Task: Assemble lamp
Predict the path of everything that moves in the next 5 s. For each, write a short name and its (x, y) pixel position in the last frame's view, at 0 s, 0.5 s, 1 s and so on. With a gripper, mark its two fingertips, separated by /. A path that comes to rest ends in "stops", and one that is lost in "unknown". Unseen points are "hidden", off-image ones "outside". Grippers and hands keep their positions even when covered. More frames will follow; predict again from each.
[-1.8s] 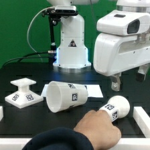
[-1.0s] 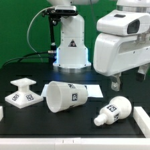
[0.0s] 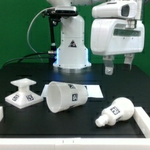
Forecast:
white lamp bulb: (117, 112) (117, 111) (116, 111) (116, 111) (116, 111) (116, 111) (115, 110) (116, 111) (114, 110) (113, 110) (114, 105)
gripper: (112, 73)/(125, 70) (107, 71)/(124, 68) (110, 72)/(136, 70) (108, 73)/(135, 71) (105, 83)/(135, 82) (106, 91)/(134, 92) (106, 96)/(134, 97) (106, 100)/(131, 104) (107, 108)/(131, 113) (108, 109)/(128, 113) (107, 103)/(126, 107)

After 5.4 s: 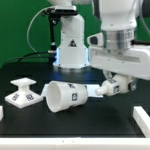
white lamp bulb: (116, 85) (118, 84) (117, 84) (119, 84) (121, 85) (119, 85) (114, 90) (116, 92) stops
gripper: (114, 84)/(132, 88) (119, 82)/(134, 88) (122, 84)/(126, 90) (125, 83)/(121, 91) (129, 84)/(120, 92) (127, 85)/(116, 93) (123, 89)/(112, 98) (124, 91)/(114, 100) (125, 90)/(113, 101) (125, 90)/(113, 101) (127, 80)/(115, 91)

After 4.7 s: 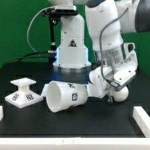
gripper: (125, 90)/(113, 101) (129, 72)/(117, 81) (129, 68)/(118, 78) (107, 59)/(99, 66) (95, 63)/(97, 68) (78, 60)/(88, 61) (62, 62)/(80, 59) (48, 64)/(71, 59) (28, 68)/(49, 62) (27, 69)/(46, 63) (10, 75)/(30, 71)

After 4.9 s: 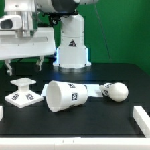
white square lamp base: (24, 94) (24, 94) (24, 94) (24, 94) (24, 94) (24, 87) (22, 64) (43, 60) (52, 65) (65, 73) (86, 88)
gripper: (13, 74)/(34, 71) (10, 76)/(31, 72) (10, 84)/(31, 79) (12, 86)/(33, 80) (12, 87)/(32, 81) (14, 84)/(30, 80) (9, 52)/(27, 49) (29, 44)/(50, 42) (40, 53)/(63, 52) (41, 54)/(64, 53) (74, 77)/(98, 75)

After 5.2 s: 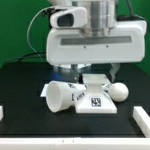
white square lamp base: (96, 96) (97, 101) (111, 116) (121, 122) (130, 128) stops
gripper: (84, 84)/(108, 83) (85, 88)/(109, 87) (102, 109)/(126, 109) (114, 116)/(138, 116) (119, 116)/(143, 116) (115, 116)/(147, 116) (112, 91)/(144, 91) (116, 86)/(148, 86) (128, 85)/outside (118, 83)/(144, 85) (114, 79)/(138, 84)

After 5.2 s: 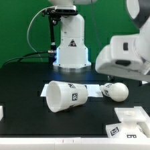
white lamp bulb: (115, 92) (115, 92) (115, 92) (115, 92) (115, 92) (115, 91) (116, 79) (121, 67) (129, 67) (131, 69) (133, 70)
gripper: (114, 80)/(137, 84) (119, 86)/(141, 86) (114, 86)/(136, 87) (110, 89)/(132, 91) (110, 91)/(130, 93) (111, 91)/(128, 93) (114, 78)/(133, 80) (111, 67)/(134, 68) (117, 56)/(143, 51) (117, 50)/(145, 44) (117, 58)/(146, 51)

